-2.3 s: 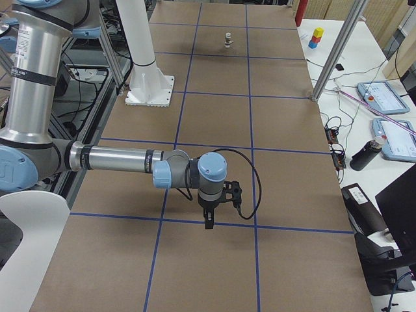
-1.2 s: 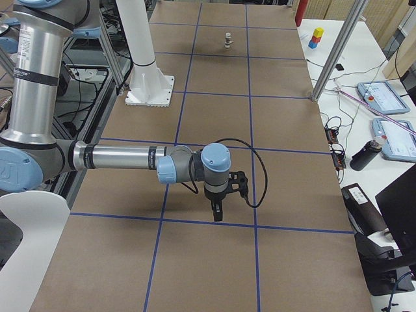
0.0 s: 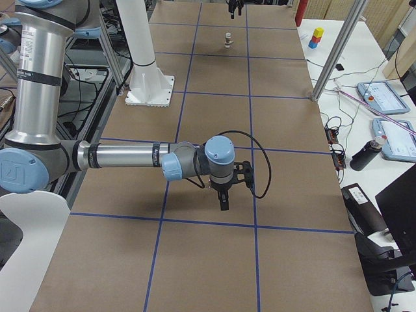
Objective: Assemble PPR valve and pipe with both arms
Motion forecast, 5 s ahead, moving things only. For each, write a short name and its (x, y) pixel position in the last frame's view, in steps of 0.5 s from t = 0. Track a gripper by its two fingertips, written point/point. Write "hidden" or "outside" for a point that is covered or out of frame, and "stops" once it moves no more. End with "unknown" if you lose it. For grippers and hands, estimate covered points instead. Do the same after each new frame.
white and brass PPR valve: (228, 40) (228, 40) (228, 40) (228, 40) (228, 40) (229, 40) (231, 40) (232, 43) (228, 58) (227, 75) (226, 83)
robot's left gripper: (239, 18)/(232, 21) (235, 28)/(227, 32) (232, 33)/(224, 37) (232, 36)/(224, 40) (232, 37)/(226, 41) (231, 39)/(227, 41) (231, 37)/(228, 40) (235, 40)/(232, 43) (231, 55)/(230, 58) (228, 72)/(228, 76) (229, 81)/(229, 86)

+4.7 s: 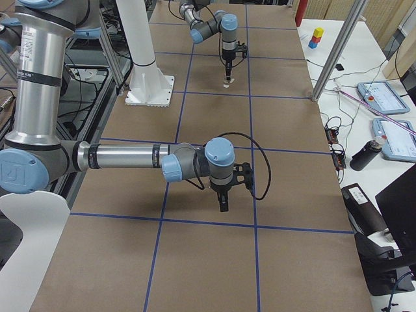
white and brass PPR valve: (227, 80) (225, 84) (224, 88) stops
robot's left gripper: (229, 76)/(229, 81) (228, 83)/(228, 87) (226, 84)/(226, 89) (227, 81)/(226, 90) (226, 67)/(223, 76) (232, 35)/(226, 42) (243, 7)/(236, 14) outside/(237, 3) stops
robot's right gripper: (221, 186)/(224, 208) (221, 186)/(224, 208) (221, 186)/(224, 208) (221, 186)/(224, 208) (222, 183)/(226, 204) (225, 172)/(229, 193) (225, 161)/(227, 180) (217, 162)/(221, 180) (211, 166)/(216, 184) (212, 171)/(218, 187) (211, 174)/(216, 189)

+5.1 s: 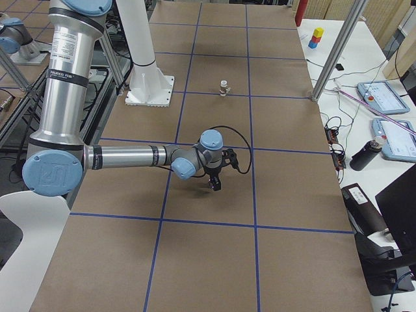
small metal pipe fitting: (211, 184) (211, 184) (220, 161) (229, 136) (236, 112) (233, 96) (230, 81) (227, 76) (224, 77) stops
robot's right gripper: (211, 174)/(216, 189) (211, 180)/(214, 186) (214, 175)/(216, 179) (231, 149)/(232, 154) (237, 104)/(237, 108) (234, 77)/(232, 81) (231, 74)/(228, 76) (227, 76)/(224, 78) stops

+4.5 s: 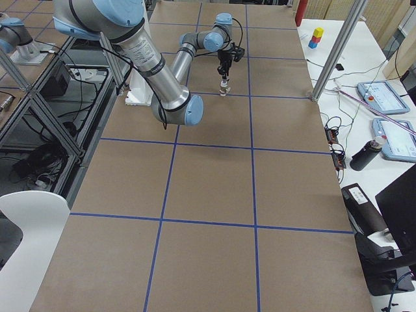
robot's right gripper: (226, 77)/(224, 80) (226, 78)/(224, 80) (225, 78)/(223, 80) (225, 78)/(223, 81) (224, 80)/(222, 83) (224, 80)/(222, 83) (225, 80)/(222, 83) (227, 75)/(221, 83) (228, 73)/(222, 82) (239, 73)/(234, 84) (252, 98)/(251, 111)

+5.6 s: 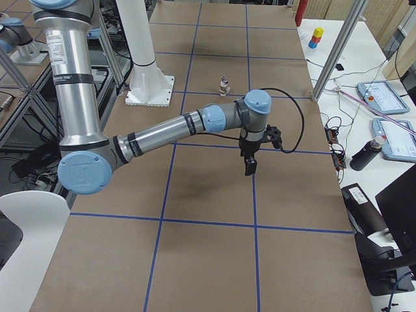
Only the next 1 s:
robot's right gripper: (243, 157)/(247, 175) (218, 192)/(219, 214) (213, 197)/(212, 220)

